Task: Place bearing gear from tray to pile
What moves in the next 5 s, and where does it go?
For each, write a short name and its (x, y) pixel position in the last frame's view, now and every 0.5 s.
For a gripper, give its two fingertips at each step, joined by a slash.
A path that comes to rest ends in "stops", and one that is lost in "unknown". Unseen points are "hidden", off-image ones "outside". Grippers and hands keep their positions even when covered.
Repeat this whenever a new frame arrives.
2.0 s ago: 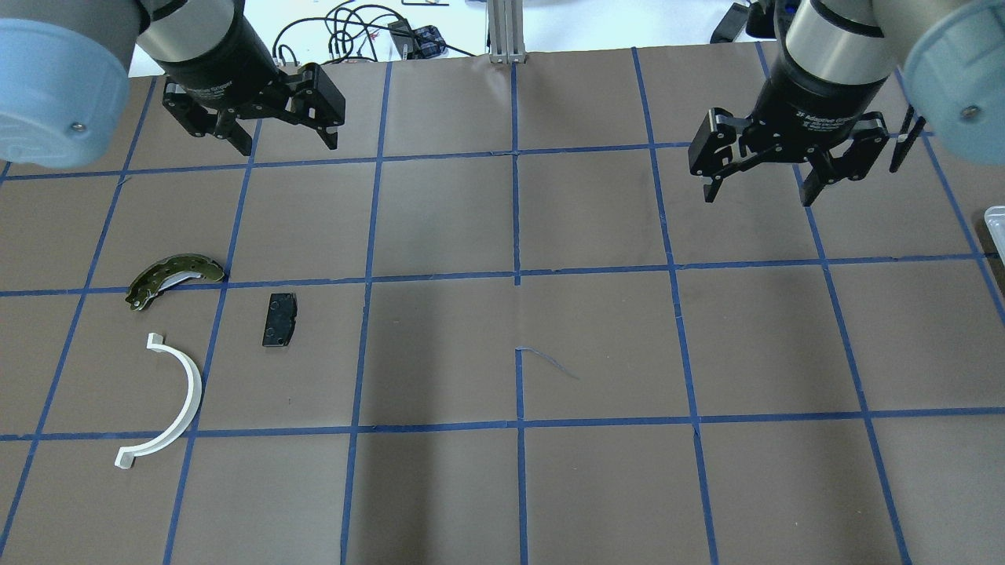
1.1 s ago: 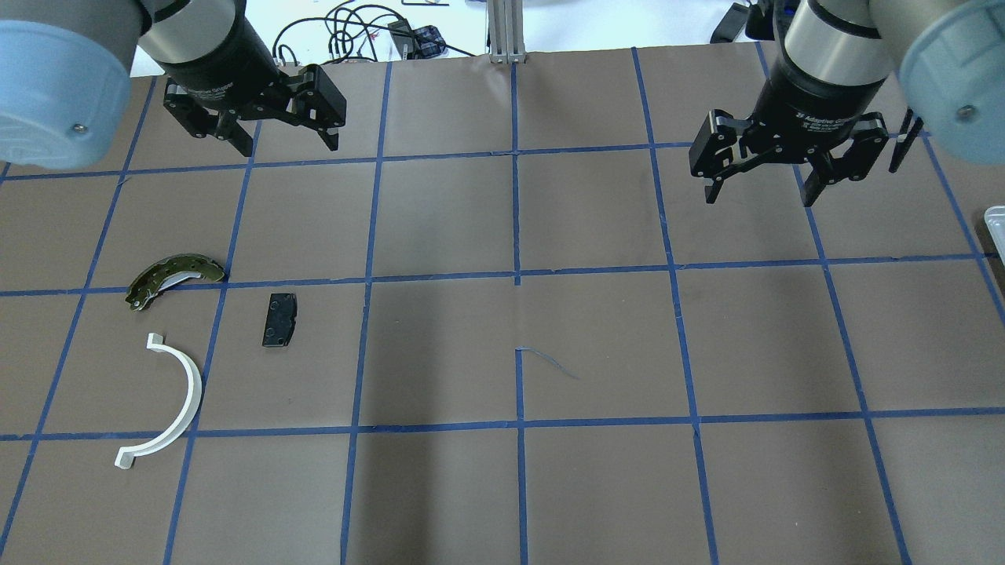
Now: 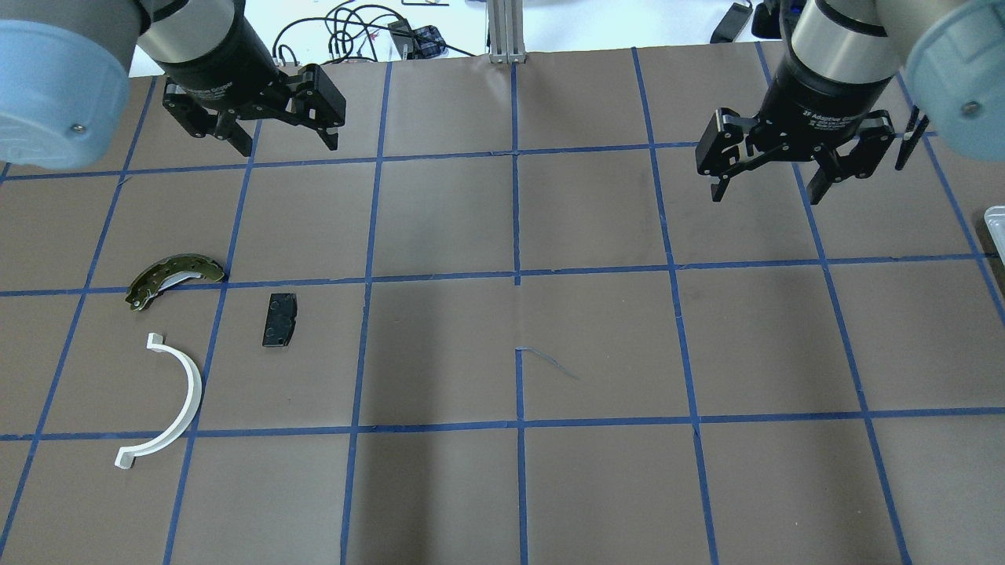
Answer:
robot's right gripper: (719, 195)/(807, 198) (772, 183)/(859, 179) (924, 180)/(1003, 166) outside outside outside outside outside outside outside outside

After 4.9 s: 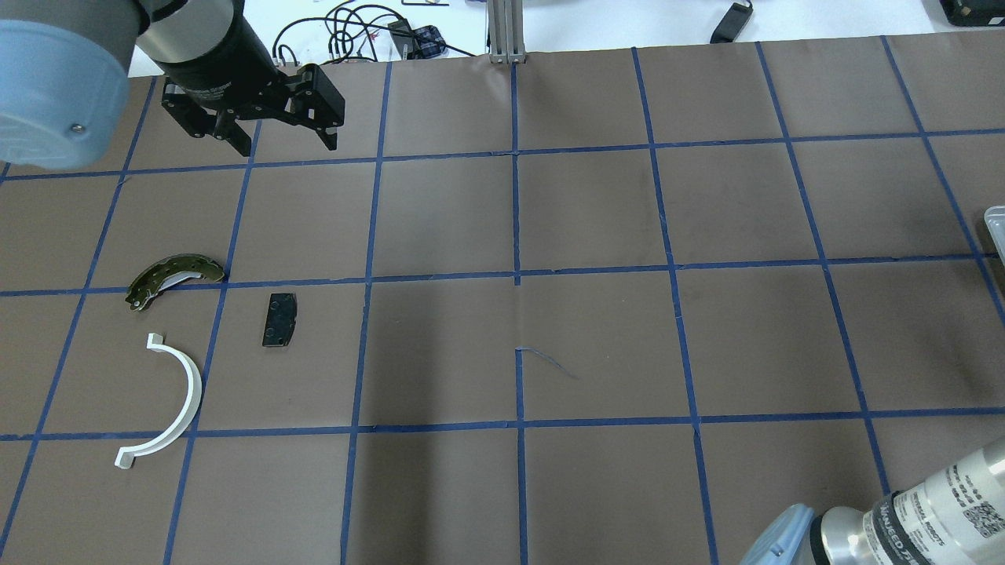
small black bearing gear: hidden hidden hidden hidden (751, 187) (594, 222) (505, 257) (474, 293) (466, 301) stops
robot's left gripper: (253, 149)/(331, 143) (253, 149)/(331, 143) (253, 149)/(331, 143) (253, 149)/(331, 143) (252, 149)/(330, 143) (252, 149)/(330, 143) (251, 165)/(329, 158) (250, 170)/(329, 163) (249, 174)/(328, 167) (289, 207)/(360, 197) (364, 241)/(424, 230)
robot's right gripper: outside outside outside (927, 189)/(941, 185) (727, 179)/(741, 177) (580, 220)/(594, 219) (498, 260)/(512, 258) (469, 296)/(483, 294) (466, 275)/(513, 270) (592, 209)/(652, 203) (773, 184)/(833, 166)

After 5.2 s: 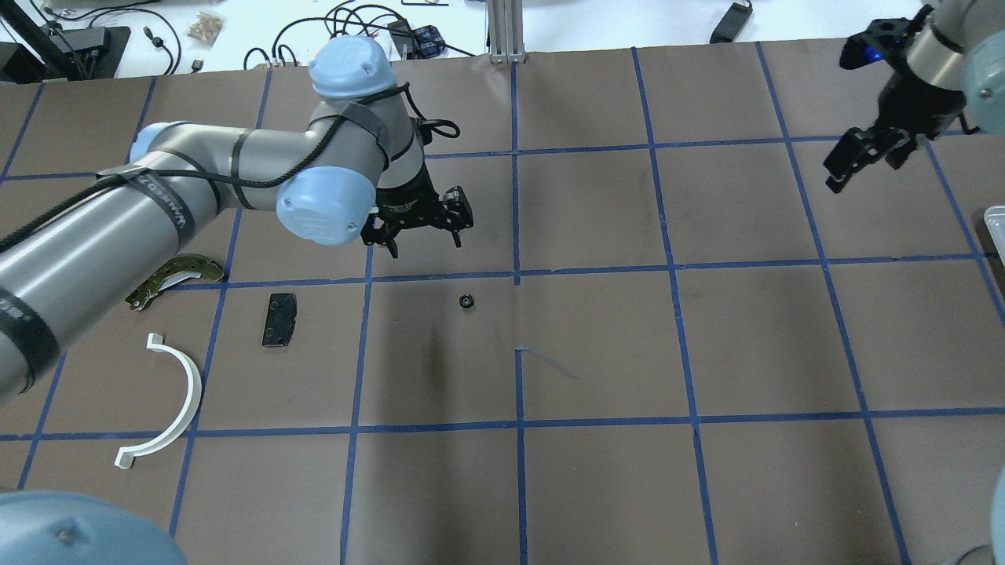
small black bearing gear: (466, 301) (466, 301) (466, 301) (459, 291) (450, 277) (432, 263) (325, 254) (248, 283) (235, 304) (240, 307) (244, 312)
robot's left gripper: (398, 253)/(456, 242) (442, 286)/(495, 280) (441, 294)/(493, 291) (446, 296)/(479, 295) (455, 295)/(470, 294) (427, 258)/(442, 258) (314, 248)/(329, 249) (247, 284)/(261, 285) (231, 301)/(245, 302) (241, 300)/(255, 301) (232, 299)/(260, 300)
robot's right gripper: (836, 187)/(892, 165) (990, 218)/outside outside outside outside outside outside outside outside outside (855, 203)/(863, 200)

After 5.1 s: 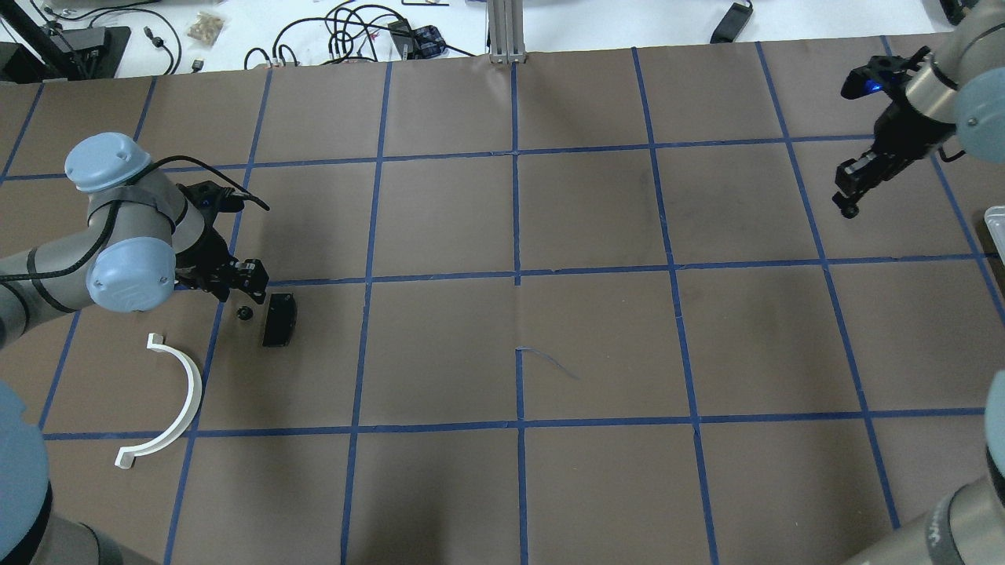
small black bearing gear: (850, 210) (707, 221) (591, 243) (525, 270) (490, 293) (481, 300) stops
robot's left gripper: (230, 297)/(261, 299) (211, 267)/(263, 270) (246, 197)/(312, 193) (288, 160)/(365, 157) (277, 170)/(357, 169) (253, 198)/(338, 195) (252, 175)/(333, 172) (254, 176)/(334, 172) (312, 229)/(378, 225) (382, 262)/(439, 256) (439, 282)/(493, 276)
robot's right gripper: (840, 202)/(848, 199) (702, 205)/(712, 204) (586, 231)/(597, 231) (511, 260)/(521, 261) (488, 284)/(498, 285) (466, 287)/(496, 293) (490, 246)/(546, 256) (610, 198)/(673, 205) (696, 199)/(773, 202) (708, 199)/(788, 201) (716, 201)/(796, 201)

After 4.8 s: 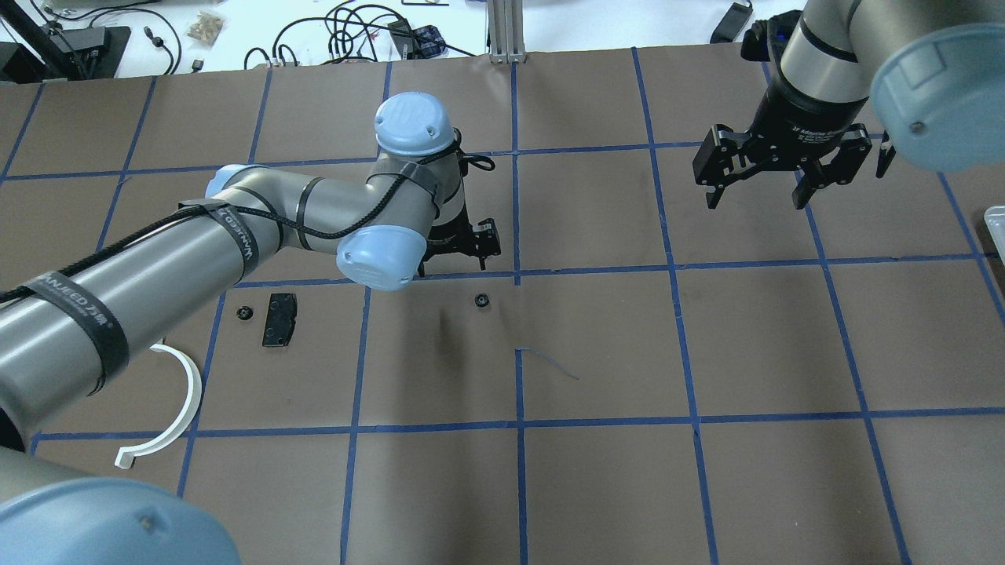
small black bearing gear: (482, 300) (482, 300) (482, 300) (482, 300) (473, 291) (400, 279) (288, 309) (233, 327) (240, 328) stops
robot's left gripper: (424, 272)/(480, 265) (442, 294)/(497, 289) (446, 300)/(498, 298) (457, 304)/(496, 303) (469, 295)/(483, 294) (397, 280)/(412, 280) (276, 312)/(290, 312) (225, 330)/(238, 333) (233, 329)/(246, 331) (233, 327)/(251, 330) (205, 283)/(257, 293)
robot's right gripper: (714, 202)/(793, 203) (715, 197)/(796, 199) (703, 203)/(784, 203) stops

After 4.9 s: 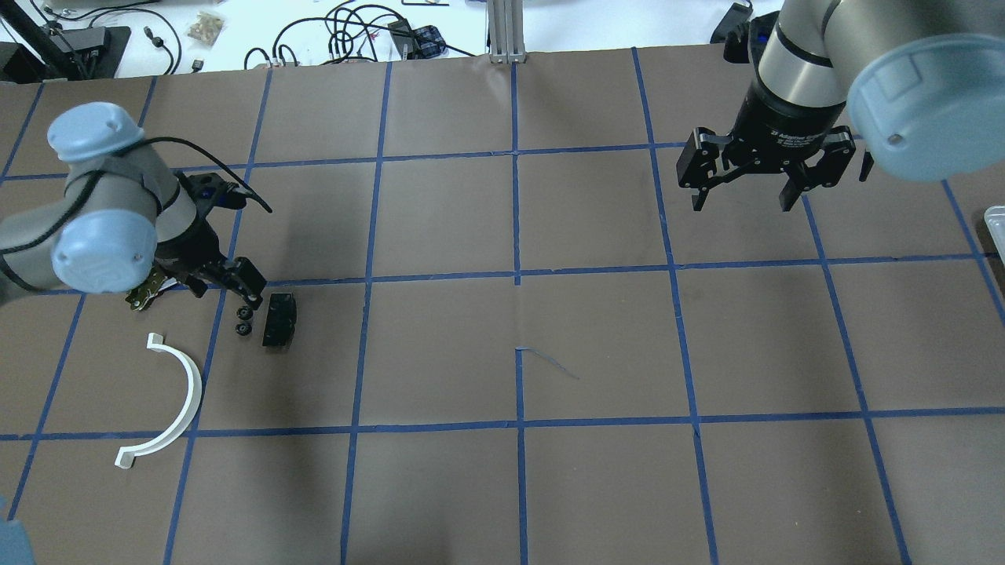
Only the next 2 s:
robot's left gripper: (209, 296)/(258, 306) (244, 187)/(313, 189) (235, 156)/(318, 154) (233, 164)/(316, 160) (238, 153)/(320, 147)

